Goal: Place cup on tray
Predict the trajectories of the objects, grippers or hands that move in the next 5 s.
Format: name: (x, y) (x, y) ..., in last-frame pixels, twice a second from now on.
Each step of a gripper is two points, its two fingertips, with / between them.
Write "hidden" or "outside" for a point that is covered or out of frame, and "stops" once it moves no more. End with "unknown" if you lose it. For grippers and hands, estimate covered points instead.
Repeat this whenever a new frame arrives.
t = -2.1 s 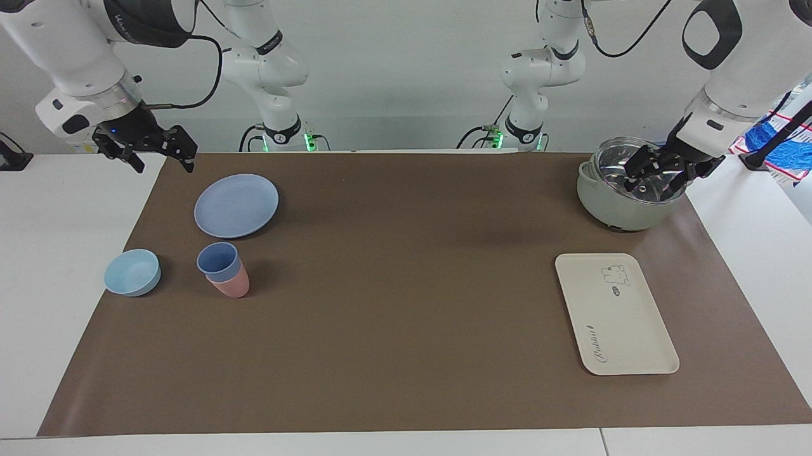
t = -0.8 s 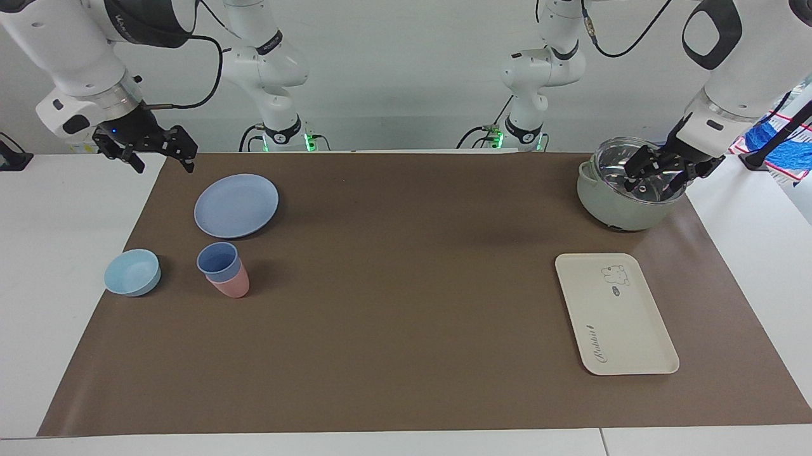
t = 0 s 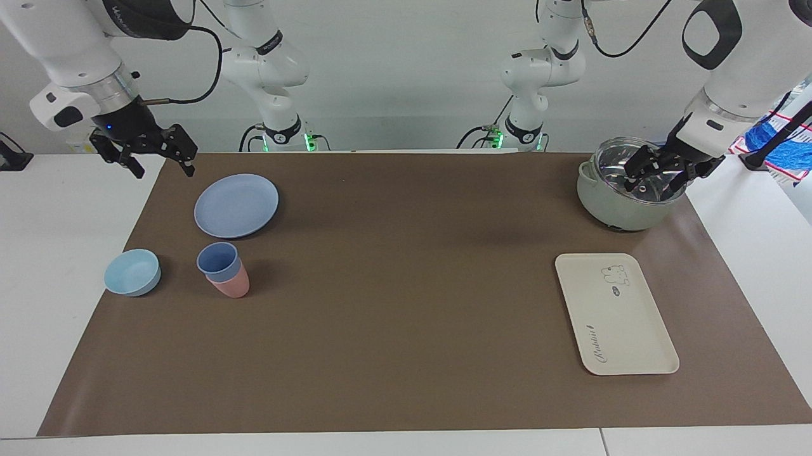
blue cup: (223, 267) (223, 267) (223, 267) (223, 267) (223, 267) (223, 267) (223, 267) (223, 267) (229, 263) (232, 261) (288, 248)
pink cup: (227, 276) (227, 276) (227, 276) (227, 276) (227, 276) (227, 276) (227, 276) (227, 276) (232, 273) (238, 270) (294, 258)
robot's right gripper: (144, 175)/(190, 173) (146, 187)/(190, 188) (153, 257)/(194, 263) (156, 290)/(186, 303) (176, 285)/(193, 308) (197, 278)/(211, 302) (214, 275)/(225, 301) (226, 269)/(235, 295) (238, 266)/(245, 288) (243, 263)/(246, 288) (302, 246)/(308, 274)

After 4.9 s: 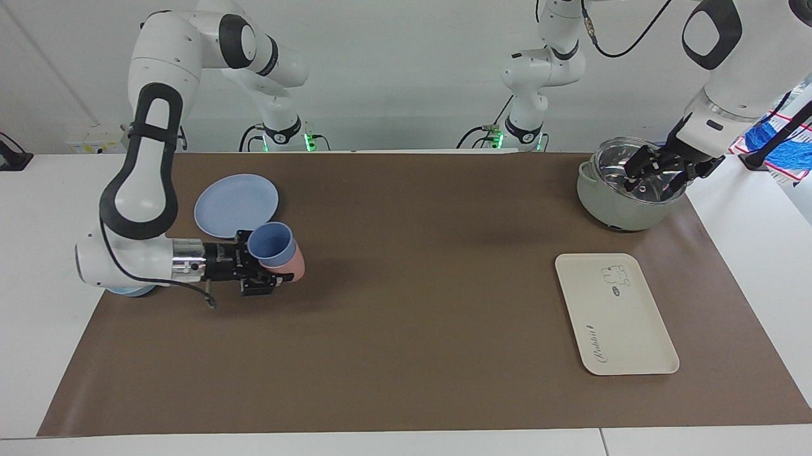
blue cup: (275, 248) (367, 247) (441, 229) (461, 227) (461, 228) (461, 228) (462, 229) (469, 222) (550, 229) (587, 258) (637, 285)
pink cup: (282, 258) (369, 256) (439, 238) (458, 236) (458, 237) (458, 237) (457, 239) (458, 241) (444, 248) (334, 265) (240, 261)
robot's left gripper: (631, 188)/(673, 187) (631, 188)/(673, 187) (630, 188)/(672, 187) (563, 206)/(597, 195) (484, 224)/(511, 209) (472, 230)/(490, 221) (479, 229)/(481, 228) (487, 215)/(488, 214) (569, 219)/(570, 218) (608, 254)/(609, 254) (654, 281)/(656, 281)
robot's right gripper: (290, 248)/(296, 275) (373, 246)/(378, 276) (445, 229)/(446, 259) (463, 228)/(463, 258) (462, 229)/(461, 259) (462, 229)/(461, 259) (459, 233)/(458, 262) (460, 232)/(459, 262) (449, 239)/(447, 269) (340, 258)/(339, 287) (253, 252)/(251, 280)

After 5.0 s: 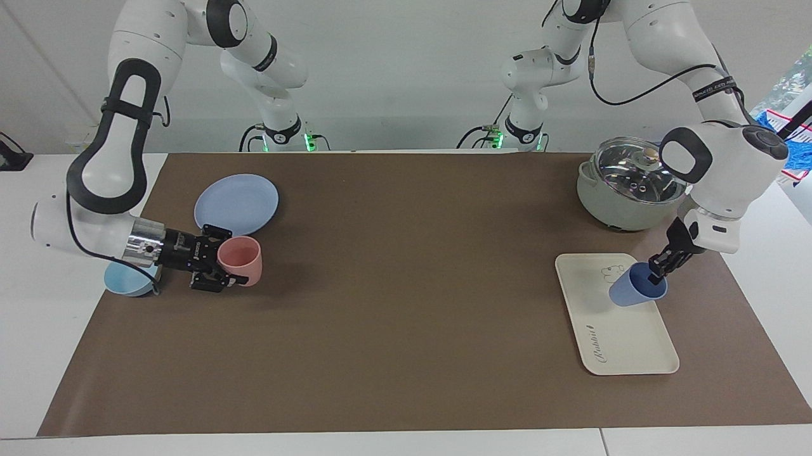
pink cup: (240, 261) (226, 267) (221, 278) stops
robot's left gripper: (654, 281)/(656, 281) (643, 287)/(644, 286) (637, 290)/(649, 284) (627, 257)/(664, 252) (613, 205)/(653, 203) (619, 192)/(660, 191) stops
robot's right gripper: (253, 252)/(251, 280) (238, 256)/(238, 282) (230, 271)/(232, 297) (228, 272)/(232, 297) (229, 273)/(232, 297) (220, 271)/(223, 299) (198, 269)/(200, 296) (174, 257)/(185, 277) (151, 217)/(186, 225) (153, 160)/(193, 164) (154, 150)/(202, 152)

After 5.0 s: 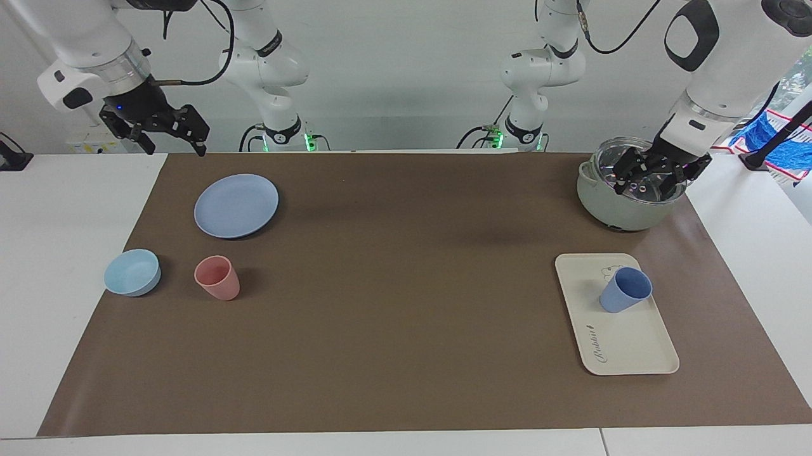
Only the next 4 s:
robot's right gripper: (154, 150)/(202, 152) (153, 148)/(200, 149) (155, 149)/(202, 151) (156, 152)/(202, 153) (156, 152)/(202, 154) (155, 158)/(200, 160) (159, 165)/(203, 167) (159, 165)/(203, 167) (153, 171)/(199, 173)

